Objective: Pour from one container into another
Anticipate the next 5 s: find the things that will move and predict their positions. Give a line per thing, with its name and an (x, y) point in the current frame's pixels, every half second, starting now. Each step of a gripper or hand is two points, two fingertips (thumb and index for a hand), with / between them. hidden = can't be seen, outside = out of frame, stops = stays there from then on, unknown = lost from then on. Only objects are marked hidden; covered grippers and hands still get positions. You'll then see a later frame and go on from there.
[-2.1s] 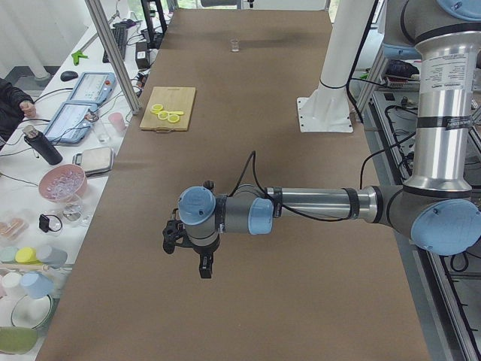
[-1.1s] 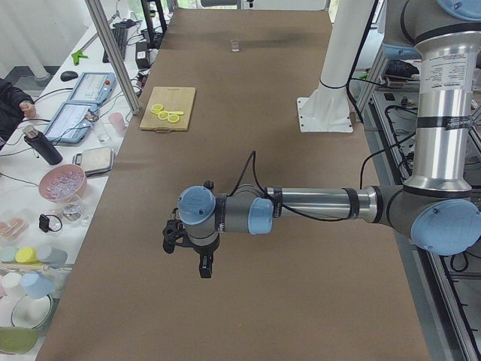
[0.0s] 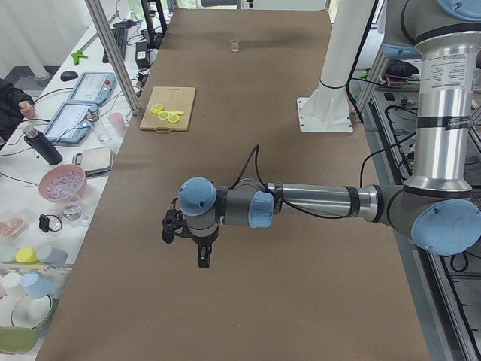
person's hand: (30, 108)/(34, 115) outside outside outside outside outside (5, 110)/(1, 118) (4, 116)/(1, 124) (2, 126)/(1, 134) stops
robot's left gripper: (207, 262)/(210, 234) (206, 261)/(210, 234) (204, 259)/(207, 232) (202, 252)/(204, 225) (201, 236)/(200, 210) (209, 210)/(206, 187) (217, 189)/(212, 169) (220, 183)/(218, 163) (218, 176)/(219, 157) (213, 185)/(214, 167) (217, 181)/(218, 163)
robot's right gripper: (252, 8)/(249, 3) (252, 8)/(249, 3) (252, 9)/(249, 3) (248, 7)/(245, 1) (240, 7)/(239, 0) (235, 12)/(235, 4) (237, 12)/(236, 4) (240, 19)/(241, 13) (241, 24)/(242, 19) (241, 36)/(241, 29) (241, 41)/(240, 34)

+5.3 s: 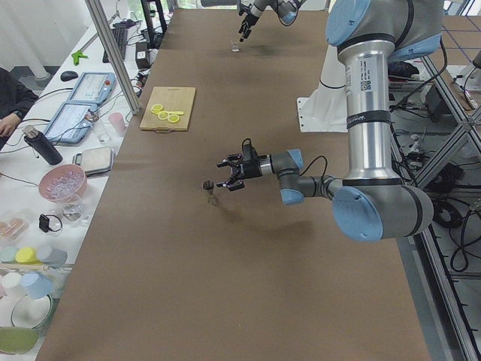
robot's left gripper: (217, 184)/(218, 166) (216, 191)/(216, 173) (214, 195)/(213, 177) (210, 199)/(209, 181) (206, 201)/(205, 183) (203, 203)/(201, 185) stops
robot's right gripper: (241, 42)/(240, 35) (242, 44)/(241, 37) (239, 50)/(237, 42) (239, 51)/(236, 43) (237, 51)/(235, 43) (236, 50)/(234, 42) stops

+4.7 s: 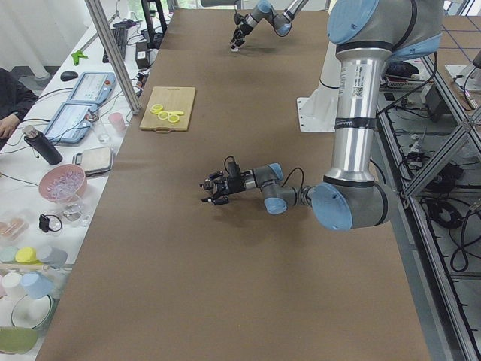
steel jigger: (210, 193) (210, 193) (210, 193) (210, 193) (210, 191) (210, 189) (211, 185) (212, 172) (215, 157) (222, 138) (230, 119)
small clear glass cup: (234, 45) (234, 45) (234, 45) (237, 49) (238, 51) (239, 53) (239, 54) stops
robot's left gripper: (202, 200)/(201, 186) (204, 200)/(202, 186) (204, 199)/(203, 187) (205, 197)/(204, 191) (205, 197)/(205, 192) (205, 196)/(205, 192) (206, 189)/(205, 185) (208, 176)/(208, 172) (211, 163)/(212, 159) (217, 140)/(219, 138) (228, 122)/(230, 120)
robot's right gripper: (233, 49)/(232, 44) (233, 48)/(231, 44) (232, 48)/(230, 44) (235, 52)/(231, 48) (238, 57)/(234, 53) (239, 58)/(234, 54) (239, 58)/(234, 54) (239, 58)/(234, 54) (241, 63)/(236, 59) (242, 60)/(236, 56) (243, 59)/(236, 55)

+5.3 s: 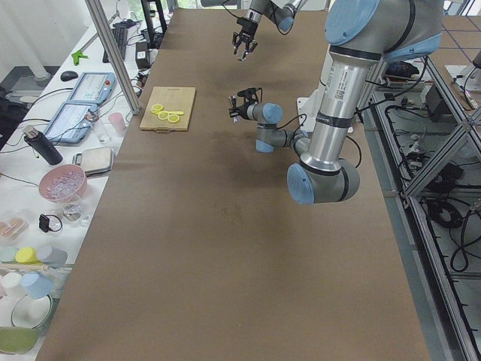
steel jigger: (234, 109) (236, 105) (239, 101) (242, 96) (242, 94) (245, 92) stops
small clear glass cup: (241, 54) (240, 55) (239, 55) (238, 56) (244, 59) (246, 62) (248, 64) stops
robot's left gripper: (231, 112)/(234, 111) (237, 105)/(240, 104) (242, 100)/(245, 101) (241, 97)/(245, 97) (241, 95)/(245, 95) (244, 91)/(248, 91) (247, 90)/(251, 90) stops
robot's right gripper: (243, 60)/(235, 56) (241, 61)/(233, 57) (237, 61)/(229, 57) (242, 64)/(233, 62) (248, 65)/(239, 64) (251, 69)/(242, 69) (254, 71)/(245, 71) (257, 73)/(248, 73) stops

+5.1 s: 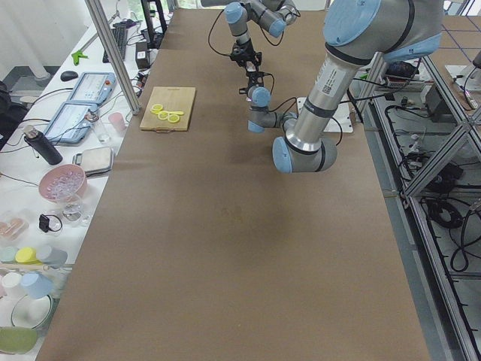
steel jigger: (249, 91) (249, 91) (249, 91) (249, 91) (249, 91) (249, 91) (249, 91) (249, 91) (249, 90) (252, 97) (256, 106)
small clear glass cup: (250, 67) (249, 67) (249, 68) (249, 68) (248, 66) (245, 60) (242, 54) (237, 43) (233, 33) (231, 28) (231, 25)
robot's left gripper: (248, 90)/(252, 90) (248, 90)/(252, 90) (249, 90)/(252, 90) (248, 90)/(252, 90) (248, 90)/(252, 90) (248, 90)/(252, 90) (248, 88)/(252, 89) (248, 85)/(251, 85) (247, 84)/(251, 84) (248, 93)/(252, 92) (255, 106)/(259, 105)
robot's right gripper: (258, 73)/(249, 73) (257, 73)/(248, 74) (256, 74)/(248, 74) (256, 73)/(247, 74) (256, 72)/(247, 73) (254, 70)/(245, 71) (246, 58)/(238, 57) (238, 45)/(230, 43) (233, 38)/(226, 35) (233, 33)/(227, 30) (231, 31)/(226, 27)

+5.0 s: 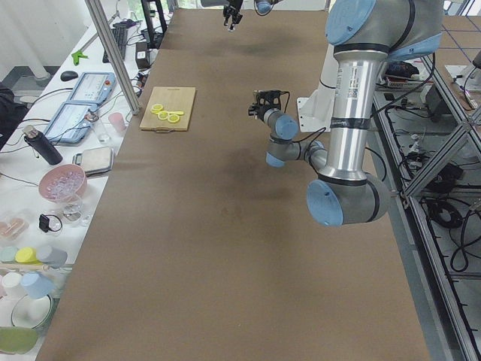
steel jigger: (256, 106) (258, 118) (260, 129) (252, 135) (242, 140) (234, 145) (228, 153) (221, 162) (215, 172) (206, 177) (196, 182)
small clear glass cup: (231, 25) (232, 28) (233, 30) (234, 33) (235, 37) (236, 39) stops
robot's left gripper: (255, 106)/(259, 105) (260, 120)/(264, 119) (256, 131)/(260, 130) (250, 132)/(254, 131) (236, 138)/(240, 136) (226, 147)/(229, 145) (220, 157)/(222, 154) (216, 169)/(216, 166) (210, 178)/(209, 175) (202, 182)/(201, 179) (191, 189)/(190, 186)
robot's right gripper: (231, 31)/(226, 27) (232, 32)/(227, 29) (233, 34)/(228, 31) (235, 39)/(230, 35) (236, 41)/(231, 38) (237, 43)/(232, 40) (237, 44)/(232, 40) (239, 44)/(232, 39) (241, 44)/(233, 38) (247, 41)/(238, 35) (252, 34)/(244, 29)

